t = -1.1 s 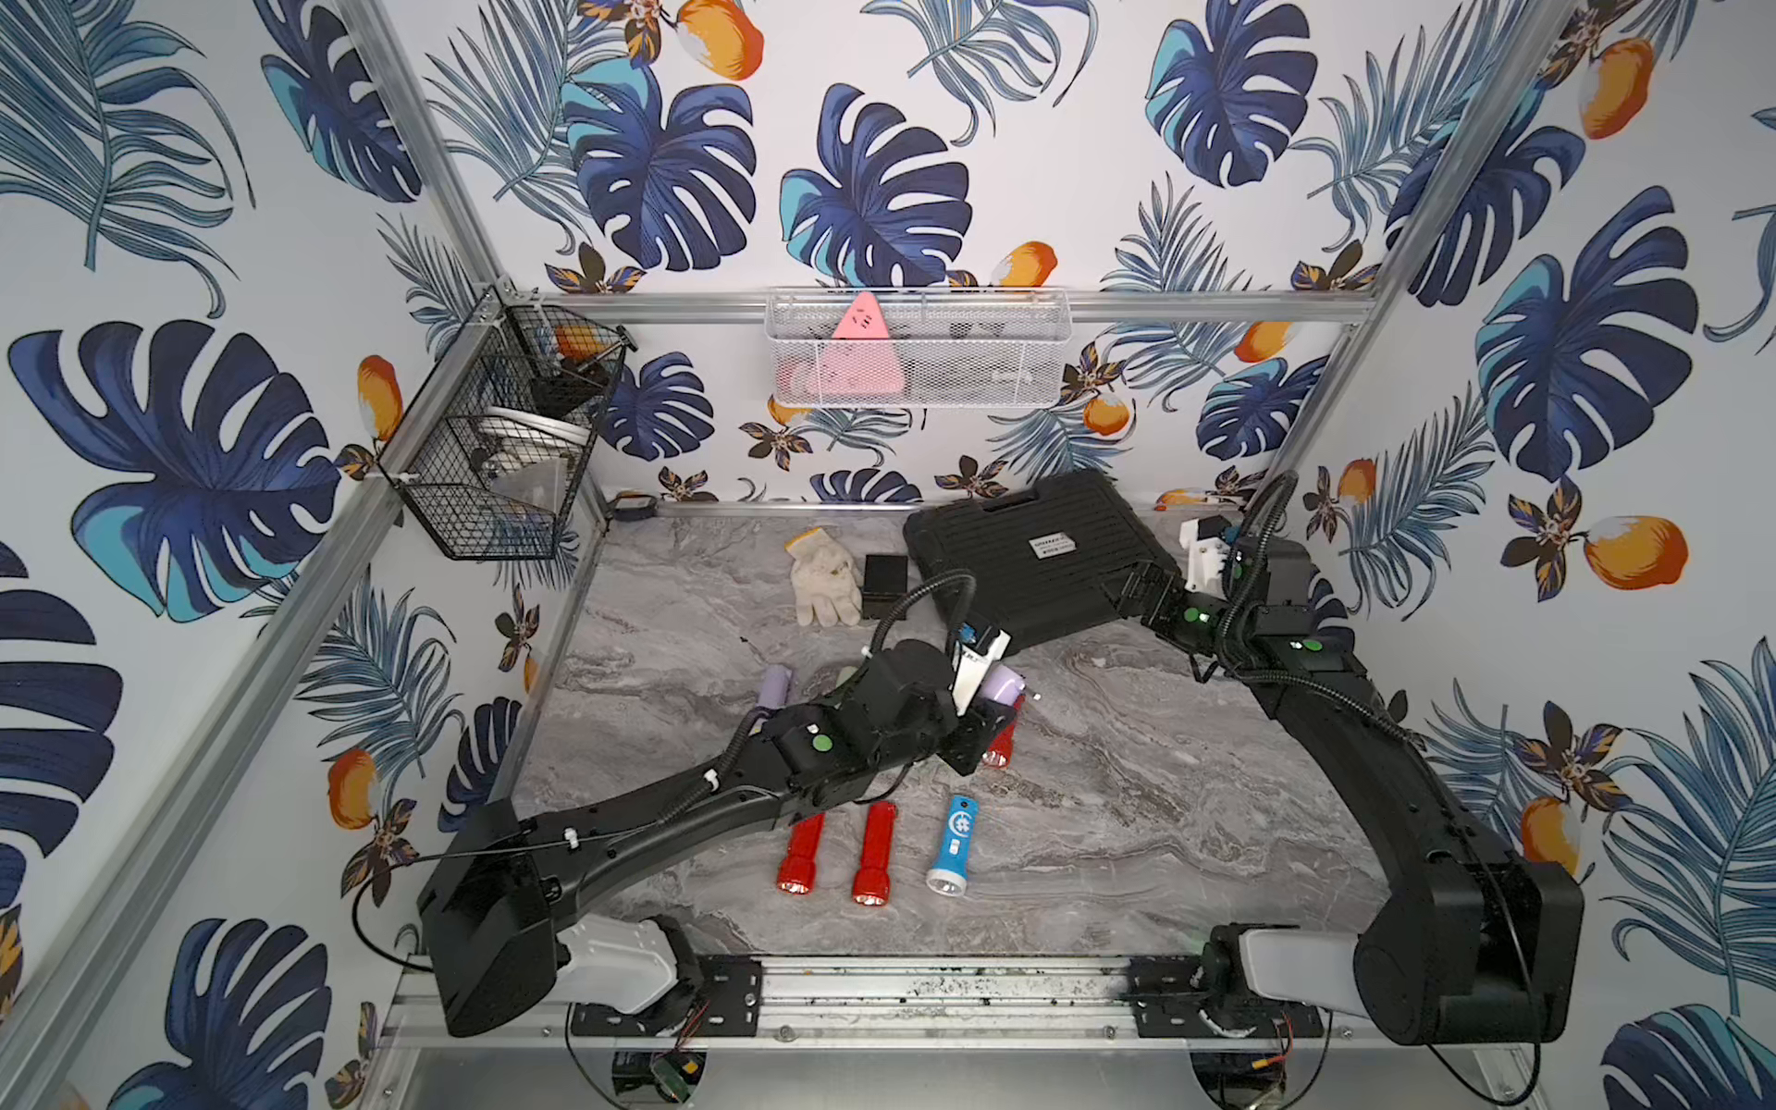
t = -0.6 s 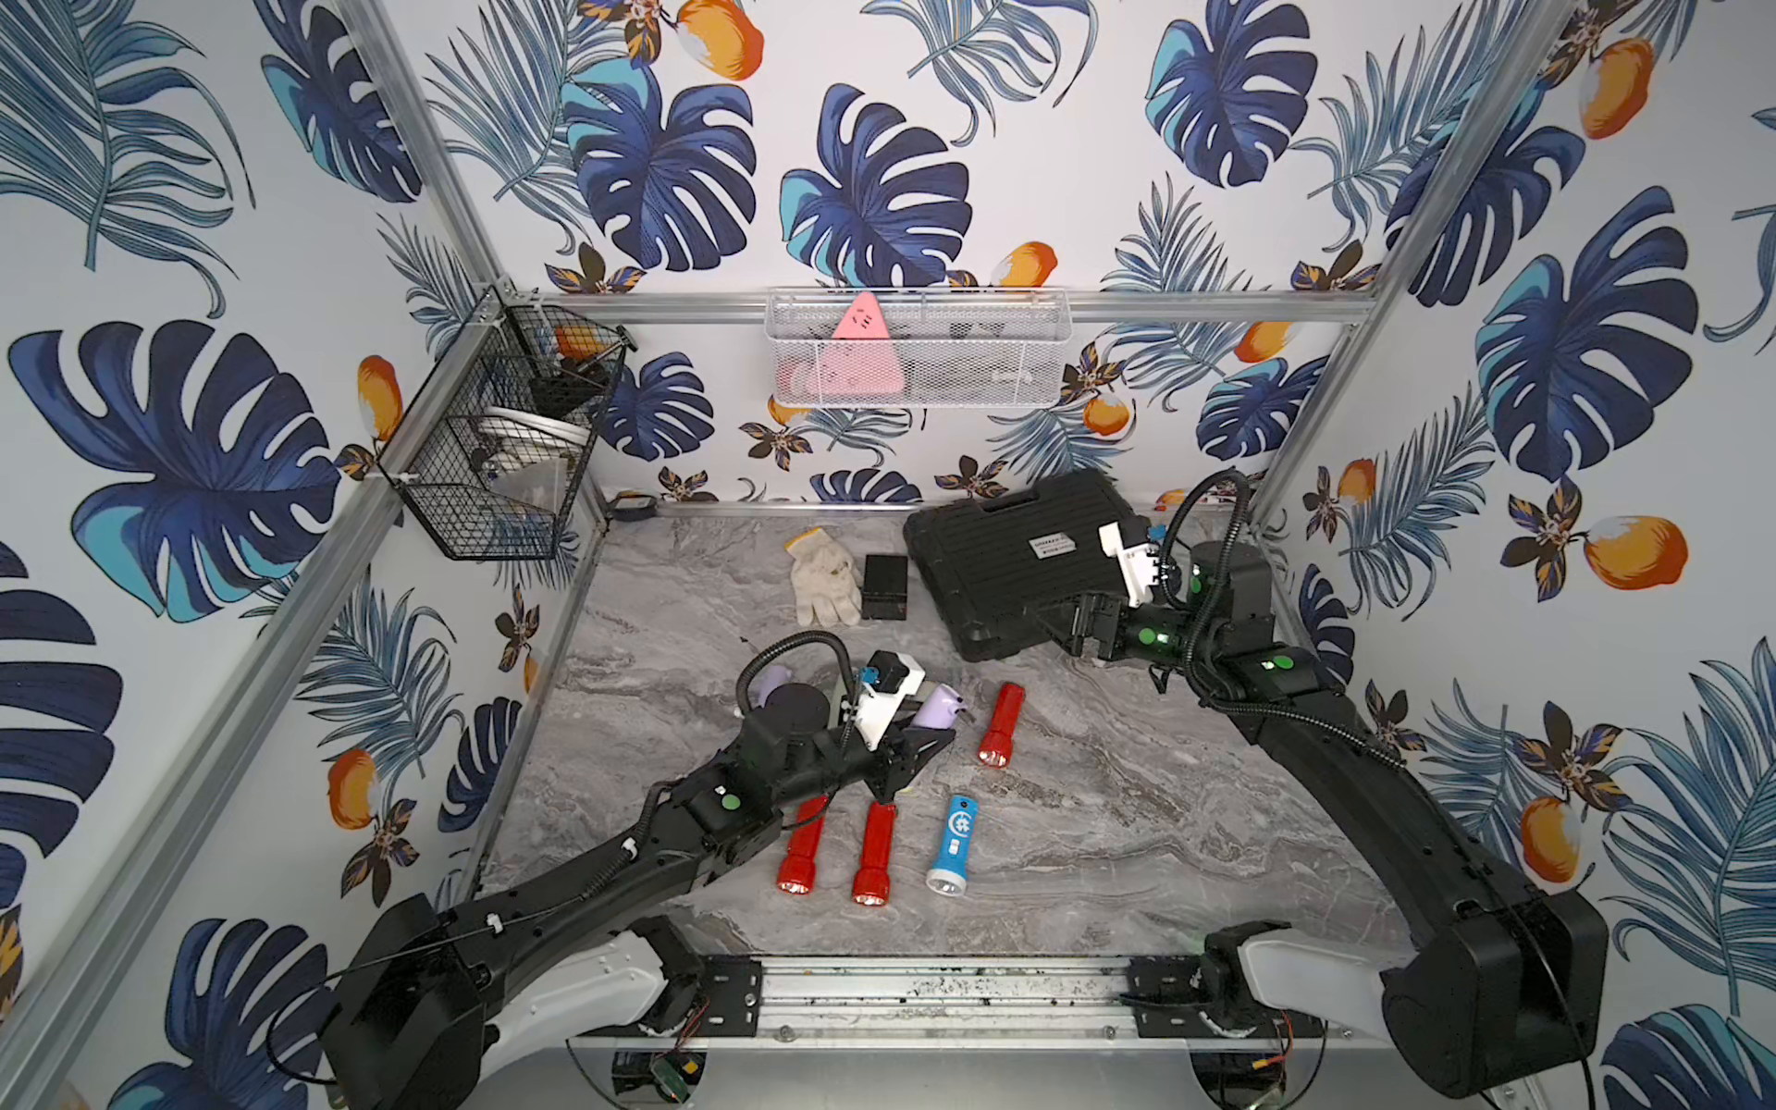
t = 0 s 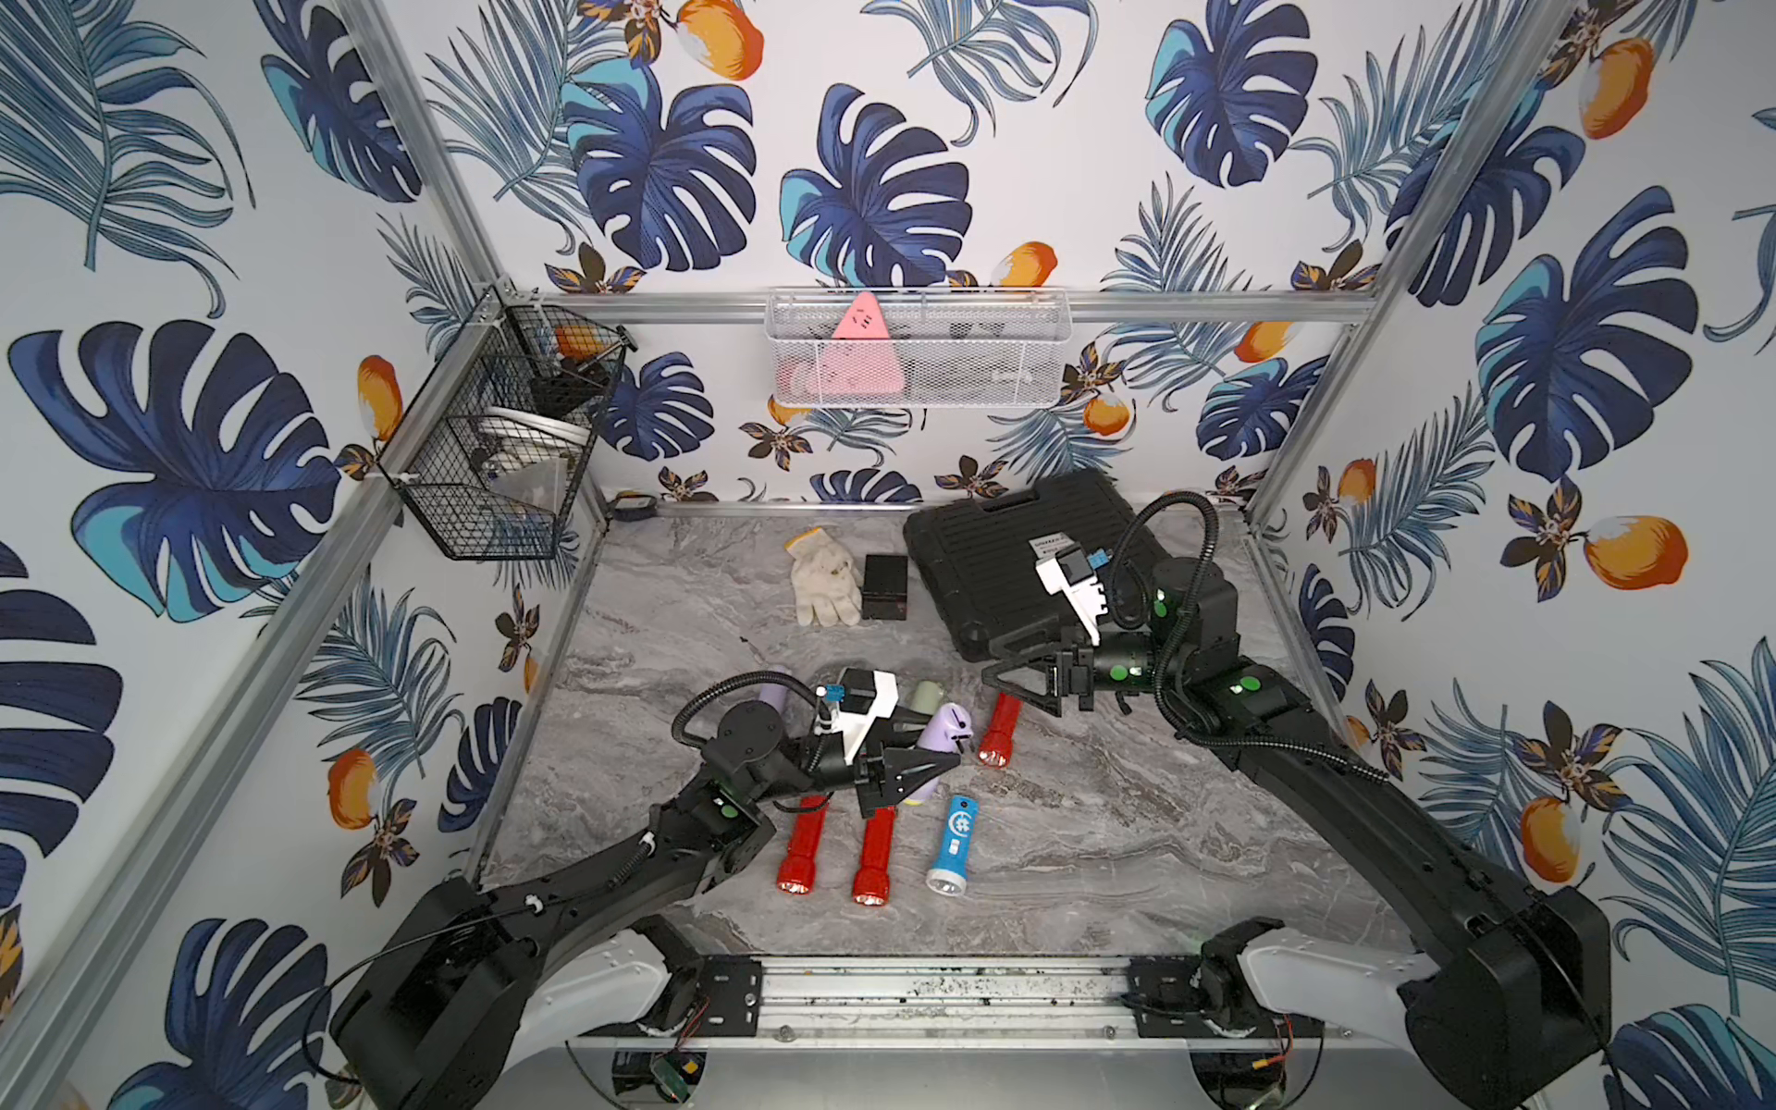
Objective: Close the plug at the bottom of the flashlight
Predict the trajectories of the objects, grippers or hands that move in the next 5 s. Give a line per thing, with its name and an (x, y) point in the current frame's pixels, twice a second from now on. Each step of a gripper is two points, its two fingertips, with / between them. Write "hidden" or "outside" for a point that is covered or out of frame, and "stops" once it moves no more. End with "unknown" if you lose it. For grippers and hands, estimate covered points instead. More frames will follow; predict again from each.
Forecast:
robot's right gripper: (983, 675)/(989, 648) (962, 722)/(959, 689) (954, 725)/(952, 694) (948, 725)/(946, 705) (940, 716)/(939, 701) (929, 711)/(927, 703) (925, 708)/(925, 707) (924, 701)/(924, 700) (927, 687)/(927, 675) (933, 609)/(950, 588) (1040, 604)/(1090, 604)

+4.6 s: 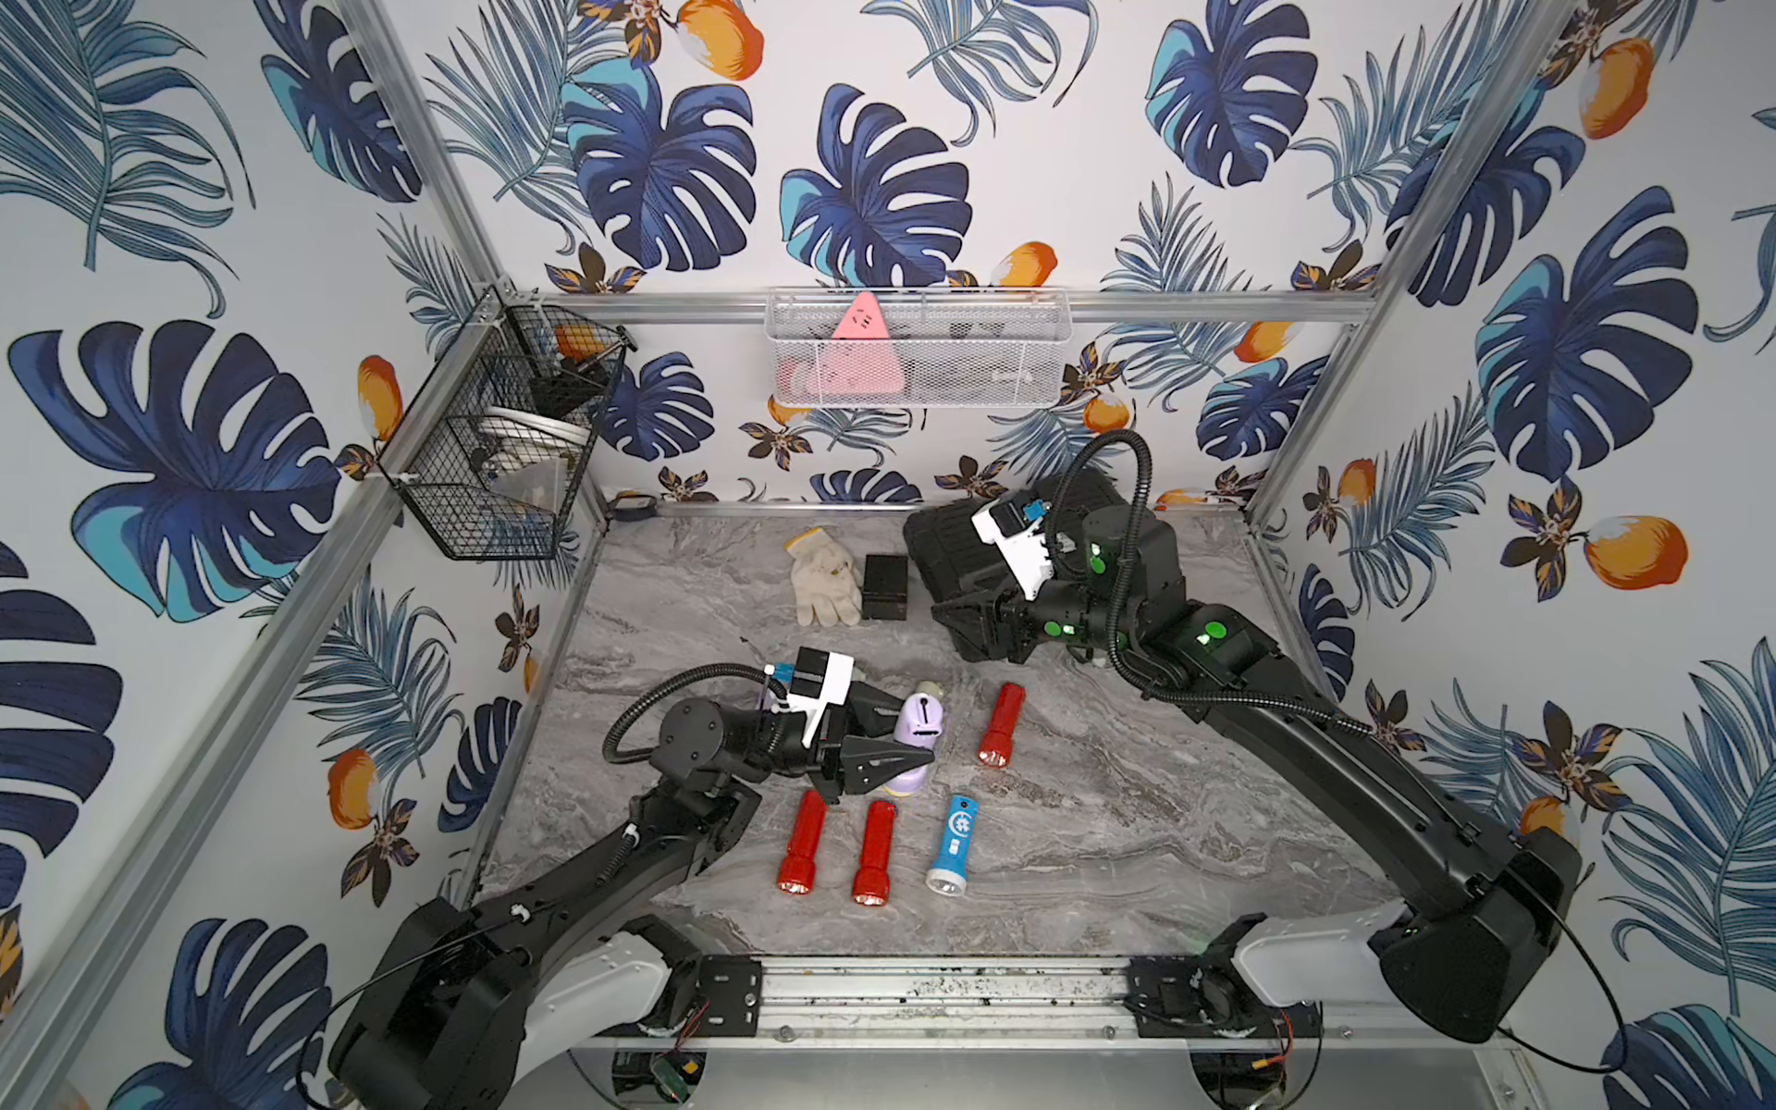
purple flashlight: (913, 738) (901, 724) (819, 735) (771, 763) (739, 779) (720, 705) (704, 705) (701, 705) (697, 705) (697, 705) hidden
robot's left gripper: (933, 719)/(932, 752) (925, 709)/(936, 732) (821, 712)/(845, 722) (761, 766)/(787, 768) (719, 765)/(746, 761) (704, 680)/(729, 680) (699, 694)/(723, 693) (689, 687)/(735, 687) (680, 634)/(746, 629) (706, 648)/(770, 650) (712, 670)/(775, 675)
robot's right gripper: (934, 610)/(961, 583) (1056, 606)/(1110, 612) (1077, 601)/(1141, 612) (1088, 595)/(1153, 607) (1087, 593)/(1152, 604) (1087, 594)/(1153, 605) (1084, 594)/(1149, 604) (1088, 606)/(1154, 616) (1150, 651)/(1218, 670) stops

